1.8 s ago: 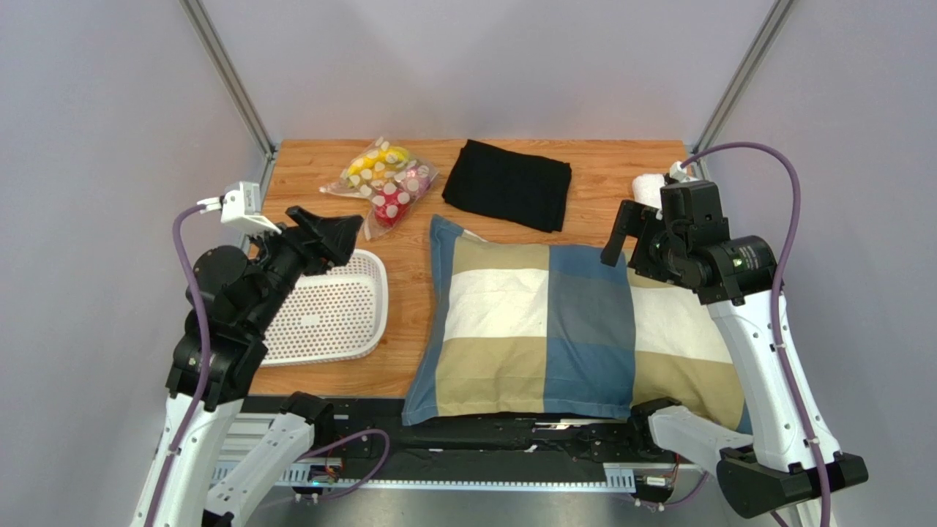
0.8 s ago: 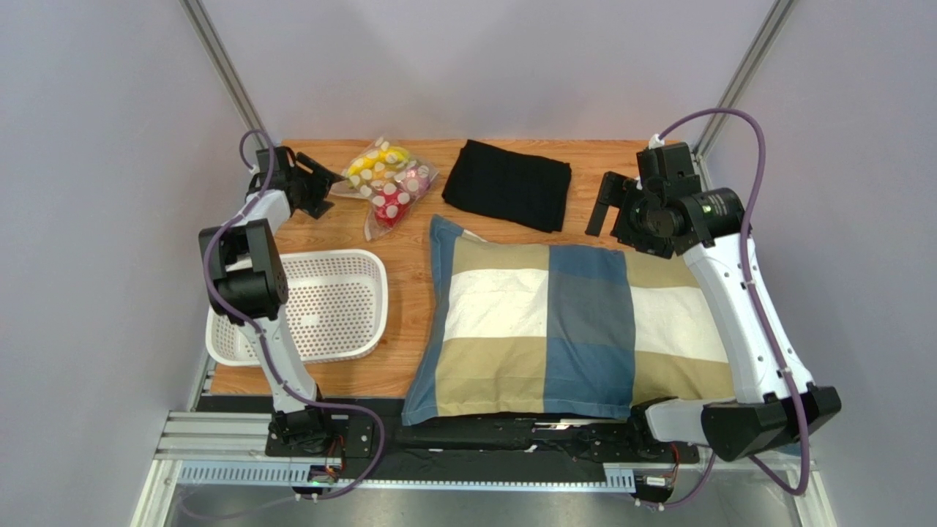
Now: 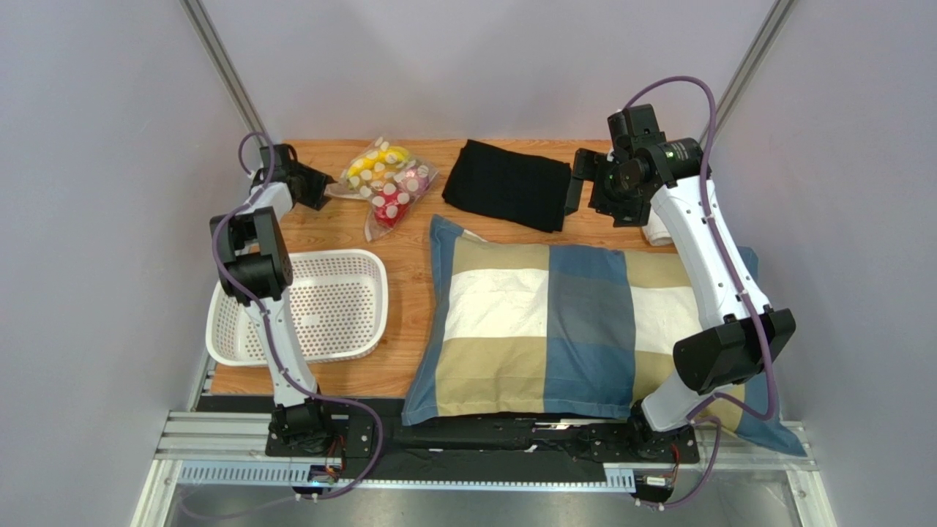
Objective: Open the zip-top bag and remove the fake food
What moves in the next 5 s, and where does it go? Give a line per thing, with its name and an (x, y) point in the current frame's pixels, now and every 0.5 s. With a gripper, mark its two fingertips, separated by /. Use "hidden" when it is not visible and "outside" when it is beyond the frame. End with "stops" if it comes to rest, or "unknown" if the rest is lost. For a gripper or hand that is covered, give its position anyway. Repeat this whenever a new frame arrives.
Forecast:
clear polka-dot zip-top bag: (382, 183) (383, 183) (380, 180) (397, 186) (402, 207) (400, 208) (399, 211) (410, 207) (415, 204) (409, 208) (407, 209)
red fake fruit: (389, 203) (390, 203) (392, 198) (416, 198) (420, 227) (418, 227) (416, 228) (415, 227) (412, 230) (401, 234) (393, 234)
yellow fake banana: (376, 161) (377, 161) (372, 160) (373, 178) (380, 202) (379, 203) (379, 202) (408, 190) (425, 181) (422, 187) (422, 192)
robot's left gripper: (329, 196)/(333, 182) (332, 186)/(332, 186) (330, 142)/(330, 142) (374, 152)/(374, 152) (374, 156)/(374, 156) (367, 166)/(384, 156) (377, 165)/(378, 164) (404, 148)/(404, 148) (412, 150)/(412, 150) (414, 158)/(414, 158) (398, 152)/(412, 159)
robot's right gripper: (568, 213)/(613, 224) (556, 210)/(599, 221) (495, 173)/(530, 179) (397, 174)/(428, 160) (386, 197)/(406, 182) (388, 185)/(388, 185) (381, 195)/(382, 194) (408, 178)/(430, 158) (420, 185)/(424, 157) (410, 164)/(411, 146) (407, 163)/(407, 163)

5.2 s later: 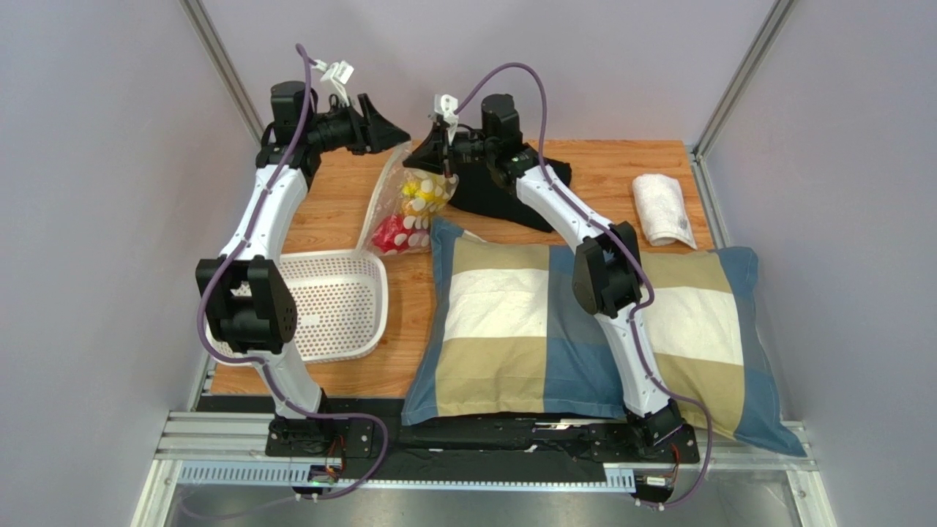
robot's left gripper: (395, 136)/(409, 135) (400, 141)/(408, 136) (396, 144)/(398, 143) (394, 145)/(399, 142) (400, 145)/(400, 145) (403, 146)/(403, 146) (401, 152)/(401, 152) (390, 164)/(390, 164) (385, 151)/(385, 151) (390, 157)/(390, 157) (393, 162)/(393, 162)

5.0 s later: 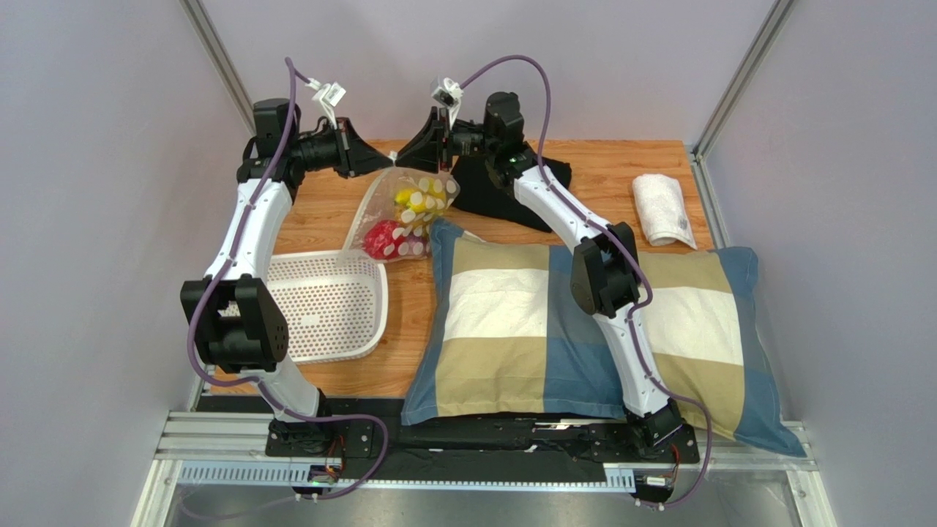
clear polka-dot zip-top bag: (401, 214) (401, 214) (398, 214) (397, 216) (405, 194) (404, 203) (405, 205) (406, 205) (403, 207) (398, 213) (401, 219)
red fake fruit: (384, 240) (384, 240) (382, 240) (381, 238) (397, 226) (393, 234) (397, 237) (398, 237) (396, 240) (389, 244) (398, 248)
robot's left gripper: (392, 162)/(392, 162) (393, 160)/(393, 160) (392, 158)/(392, 158) (379, 176)/(379, 176) (373, 199)/(376, 199) (379, 153)/(388, 150) (387, 141)/(391, 140) (391, 146)/(396, 145) (394, 150)/(394, 150) (396, 147)/(396, 147) (403, 155)/(403, 155)
robot's right gripper: (395, 163)/(395, 157) (394, 165)/(394, 158) (389, 166)/(389, 166) (387, 162)/(387, 162) (403, 136)/(403, 136) (397, 150)/(397, 150) (396, 152)/(396, 152) (396, 151)/(396, 151) (396, 155)/(396, 153) (398, 178)/(399, 164) (396, 189)/(397, 165)

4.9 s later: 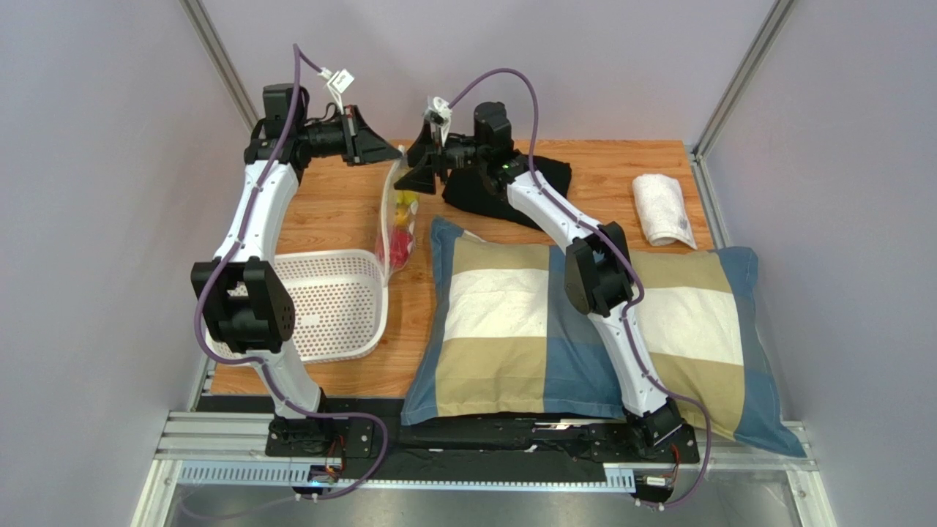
clear polka-dot zip-top bag: (400, 218) (403, 221) (409, 226) (410, 228) (411, 228) (411, 231) (417, 220) stops
yellow fake banana: (406, 206) (410, 206) (419, 211) (426, 215) (427, 215) (425, 214) (430, 204) stops
robot's left gripper: (402, 154)/(402, 154) (404, 159)/(404, 159) (409, 162)/(409, 162) (413, 166)/(413, 166) (408, 173)/(408, 173) (394, 190)/(394, 190) (395, 179)/(395, 179) (396, 150)/(405, 151) (404, 147)/(407, 147) (406, 155)/(409, 155) (409, 156)/(409, 156)
robot's right gripper: (395, 185)/(395, 167) (405, 180)/(405, 149) (405, 187)/(401, 160) (404, 187)/(401, 174) (404, 182)/(404, 182) (399, 185)/(399, 185) (414, 156)/(414, 156) (409, 166)/(409, 166) (409, 166)/(409, 166) (407, 167)/(407, 167) (407, 175)/(406, 169)

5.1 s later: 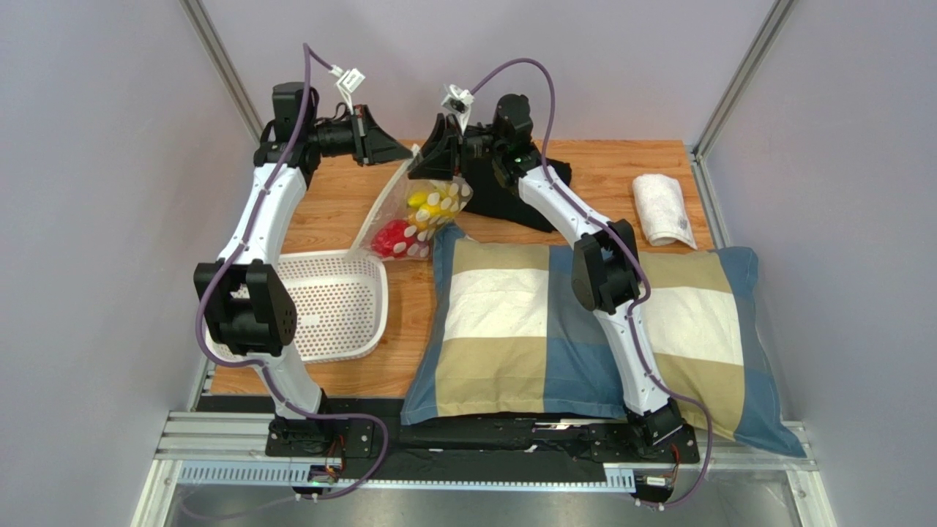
clear polka-dot zip-top bag: (413, 214) (416, 225) (416, 228) (423, 197) (408, 211) (397, 221) (400, 227) stops
red fake fruit: (392, 239) (392, 250) (394, 253) (406, 229) (401, 247) (407, 258) (411, 258) (411, 258) (409, 259) stops
yellow fake banana: (429, 205) (430, 214) (429, 218) (433, 190) (414, 207) (393, 214) (392, 220) (391, 221) stops
robot's left gripper: (413, 153)/(413, 153) (419, 164)/(419, 164) (417, 180)/(417, 180) (397, 202)/(397, 202) (379, 251)/(379, 251) (394, 241)/(394, 241) (403, 235)/(403, 235) (405, 237)/(405, 237) (406, 242)/(406, 242) (406, 247)/(406, 247) (371, 244)/(392, 232)
robot's right gripper: (407, 176)/(405, 169) (409, 184)/(409, 184) (411, 189)/(411, 189) (412, 155)/(412, 155) (393, 155)/(393, 155) (399, 151)/(428, 160) (380, 190)/(408, 187) (389, 207)/(412, 203) (391, 204)/(408, 201) (400, 199)/(410, 198) (400, 203)/(400, 203)

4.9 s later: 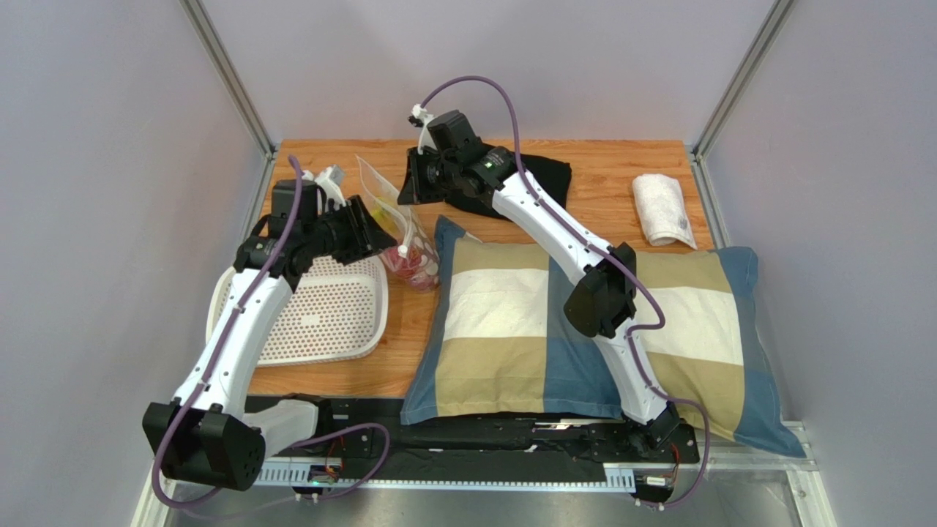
clear polka-dot zip-top bag: (400, 230) (397, 233) (394, 230) (395, 228) (395, 238) (397, 244) (399, 248) (404, 252) (408, 253) (410, 253) (406, 246)
red fake fruit: (403, 261) (403, 259) (403, 260) (405, 259) (404, 265) (404, 266) (407, 271) (408, 275) (408, 278) (406, 274) (378, 240)
yellow fake banana: (385, 221) (381, 225) (384, 219) (386, 221) (385, 222) (390, 232) (393, 236) (399, 240) stops
robot's left gripper: (382, 248)/(396, 242) (358, 226)/(378, 208) (362, 212)/(362, 212) (348, 222)/(357, 219) (390, 181)/(390, 181) (392, 243)/(415, 232) (393, 258)/(420, 253) (398, 269)/(421, 268) (396, 275)/(424, 278) (399, 271)/(410, 272) (372, 232)/(389, 229)
robot's right gripper: (400, 203)/(400, 203) (395, 208)/(395, 208) (407, 201)/(407, 201) (416, 191)/(416, 191) (405, 200)/(405, 200) (406, 200)/(406, 200) (411, 210)/(411, 210) (411, 209)/(411, 209) (416, 215)/(416, 215) (420, 224)/(420, 224) (423, 217)/(423, 217)

